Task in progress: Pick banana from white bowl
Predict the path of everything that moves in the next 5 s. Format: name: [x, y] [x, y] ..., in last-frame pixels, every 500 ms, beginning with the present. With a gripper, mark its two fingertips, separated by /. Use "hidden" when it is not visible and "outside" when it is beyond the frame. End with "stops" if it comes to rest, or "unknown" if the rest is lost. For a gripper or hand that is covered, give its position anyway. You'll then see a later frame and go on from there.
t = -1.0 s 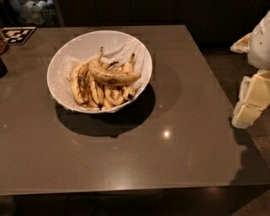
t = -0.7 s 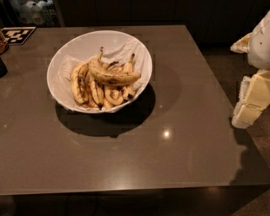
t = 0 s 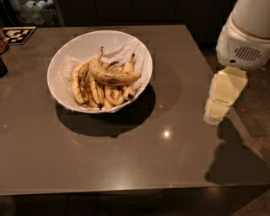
robot gripper with cream fingers: [212, 121]/[211, 106] [186, 115]/[188, 99] [160, 108]/[165, 93] [132, 104]/[139, 87] [119, 99]/[127, 82] [111, 94]/[121, 77] [103, 87]/[113, 71] [101, 90]/[113, 72] [99, 91]/[112, 73] [105, 88]/[117, 71] [107, 84]/[114, 73]

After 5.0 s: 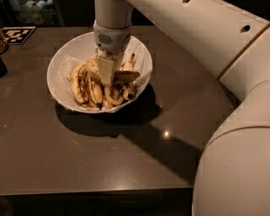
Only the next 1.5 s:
spotted yellow banana: [109, 74] [113, 71] [118, 68] [121, 67]
robot gripper with cream fingers: [107, 84]/[114, 73] [111, 82]/[118, 71] [116, 80]/[123, 69] [119, 79]/[126, 68]

